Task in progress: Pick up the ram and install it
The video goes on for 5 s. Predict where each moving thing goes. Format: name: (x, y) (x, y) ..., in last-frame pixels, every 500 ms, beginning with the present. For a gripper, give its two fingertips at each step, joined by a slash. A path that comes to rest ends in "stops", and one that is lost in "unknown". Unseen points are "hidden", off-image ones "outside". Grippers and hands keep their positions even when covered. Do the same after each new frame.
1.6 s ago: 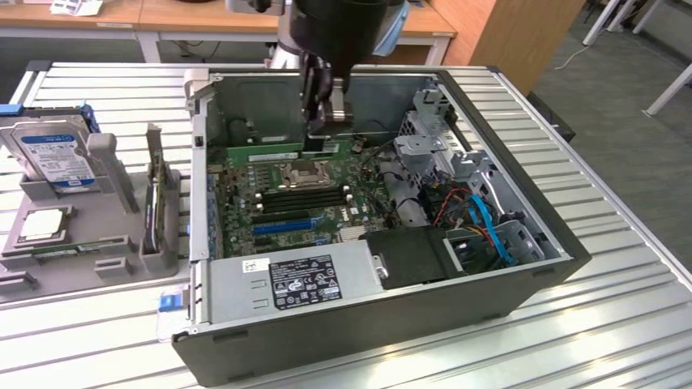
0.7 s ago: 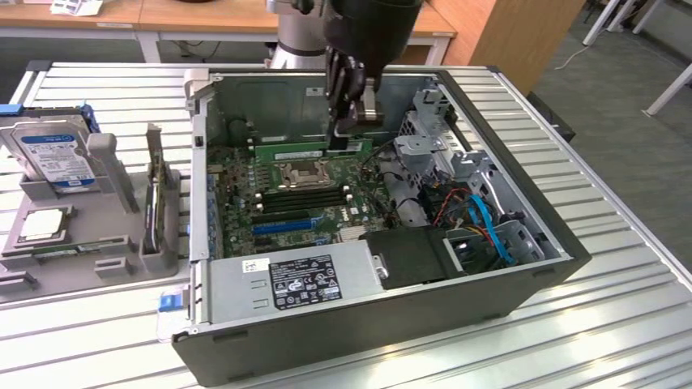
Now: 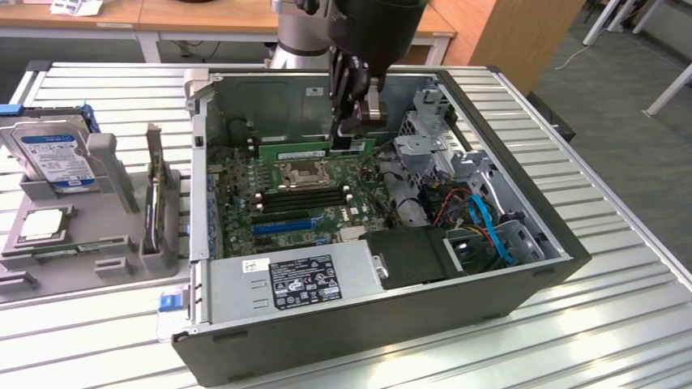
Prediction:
green RAM stick: (317, 150) (317, 150) (316, 148) (316, 145) (314, 142) (313, 140) (311, 137) (310, 133) (309, 130) stops
black robot gripper: (341, 149)/(341, 144) (341, 148)/(341, 143) (340, 147)/(340, 141) (338, 143)/(338, 137) (338, 140)/(338, 135) (337, 138)/(337, 132) (335, 135)/(335, 130) (334, 131)/(334, 126) (333, 128)/(333, 122) stops

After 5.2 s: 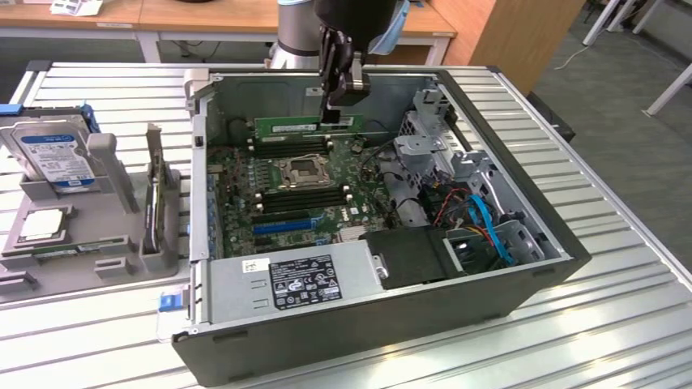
green RAM stick: (307, 126) (307, 126) (307, 126) (307, 129) (307, 131) (307, 134) (307, 138) (306, 142) (306, 146) (305, 150) (305, 153)
black robot gripper: (330, 122)/(330, 118) (330, 122)/(330, 118) (330, 122)/(330, 118) (330, 125)/(330, 120) (330, 129)/(330, 124) (329, 131)/(329, 126) (329, 135)/(329, 130) (328, 140)/(328, 134) (327, 144)/(327, 139) (327, 148)/(327, 143) (326, 152)/(326, 146)

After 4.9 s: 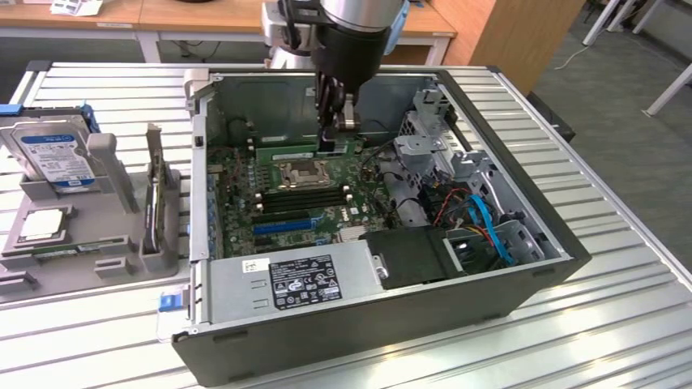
green RAM stick: (305, 152) (304, 155) (304, 159) (304, 162) (304, 165) (303, 167) (303, 170) (303, 173) (302, 175) stops
black robot gripper: (327, 151)/(327, 146) (326, 154)/(326, 149) (325, 158)/(325, 152) (324, 161)/(324, 156) (324, 164)/(324, 158) (324, 166)/(324, 161) (323, 169)/(323, 164) (323, 171)/(323, 166) (322, 174)/(322, 168) stops

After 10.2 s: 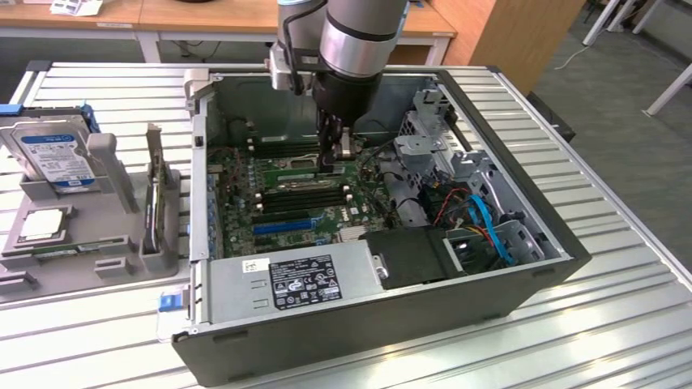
green RAM stick: (307, 174) (306, 177) (306, 179) (306, 181) (306, 183) (306, 185) stops
black robot gripper: (325, 173)/(325, 168) (325, 175)/(325, 169) (325, 178)/(325, 172) (324, 180)/(324, 175) (324, 181)/(324, 177) (324, 183)/(324, 179) stops

